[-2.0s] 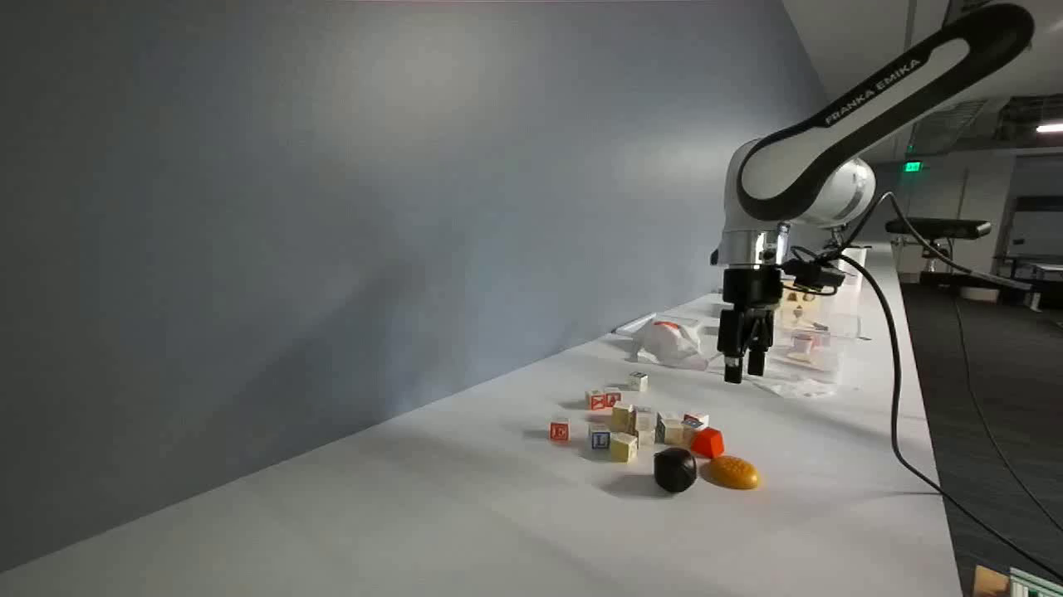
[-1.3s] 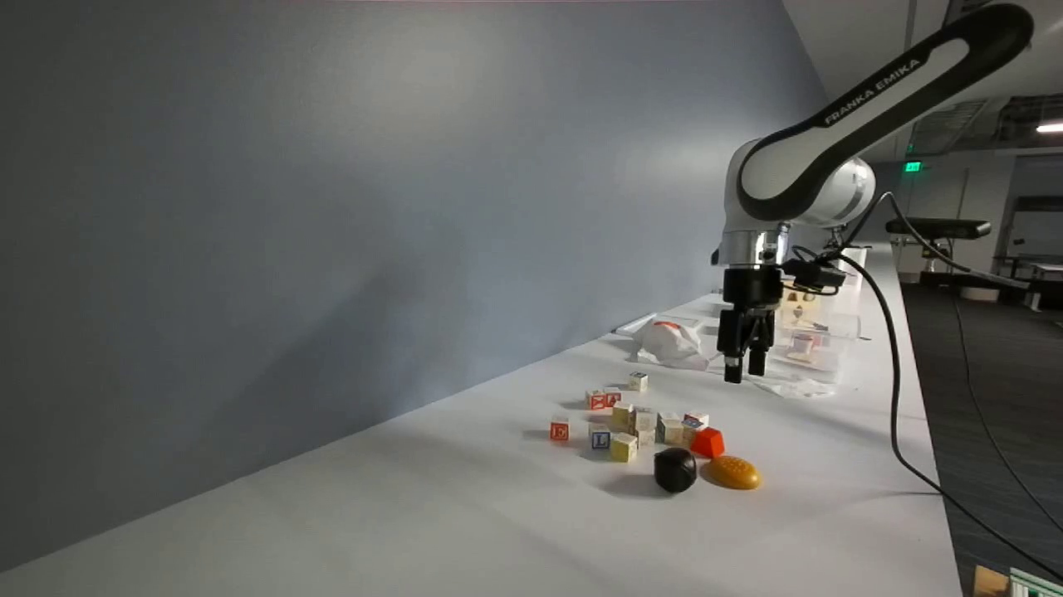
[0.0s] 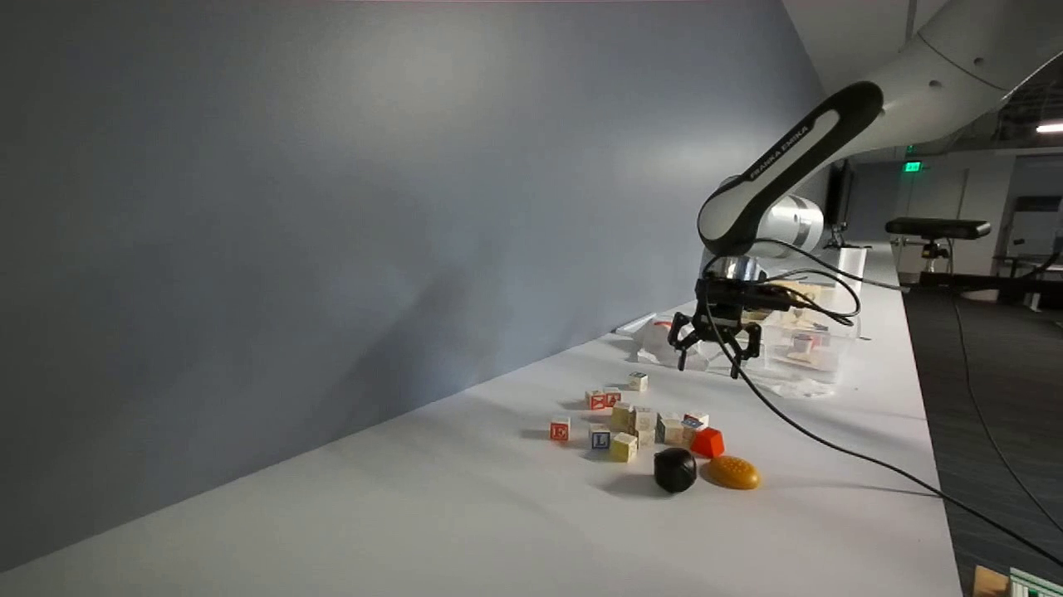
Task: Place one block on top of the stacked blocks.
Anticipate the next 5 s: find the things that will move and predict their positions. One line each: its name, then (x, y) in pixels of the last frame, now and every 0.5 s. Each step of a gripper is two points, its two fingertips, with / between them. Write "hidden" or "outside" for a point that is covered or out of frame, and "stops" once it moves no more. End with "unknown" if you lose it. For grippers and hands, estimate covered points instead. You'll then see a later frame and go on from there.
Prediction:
wooden block with red letter: (696, 421) (696, 421) (696, 421) (696, 421) (696, 421) (696, 421) (696, 421) (696, 421) (695, 421) (690, 419) (679, 408)
gripper: (732, 377)/(684, 370) (698, 376)/(652, 362) (695, 376)/(651, 360) (677, 397)/(630, 377) (695, 415)/(647, 396) (709, 420)/(663, 404) (721, 419)/(675, 405) (723, 420)/(678, 404) (714, 426)/(676, 411) (701, 427)/(672, 415) (689, 415)/(674, 409)

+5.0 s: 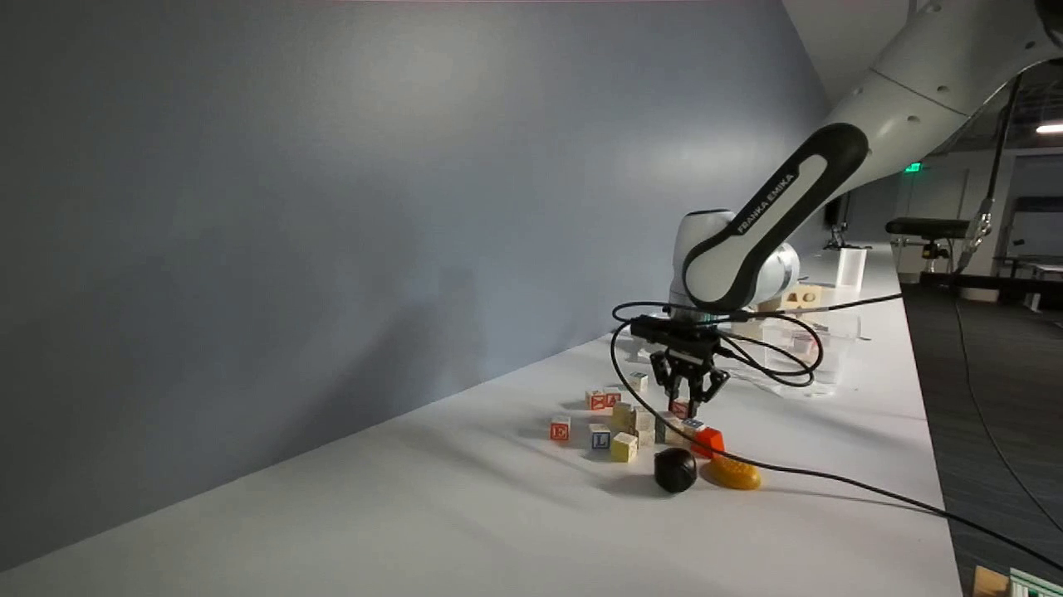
wooden block with red letter: (679, 408) (677, 376) (659, 366) (650, 379) (641, 391) (634, 398) (633, 401) (638, 400) stops
gripper: (689, 415)/(674, 409) (686, 380)/(667, 376) (668, 371)/(649, 368) (656, 381)/(637, 379) (649, 396)/(630, 395) (641, 405)/(622, 405) (640, 406)/(621, 406) (646, 403)/(627, 404) stops

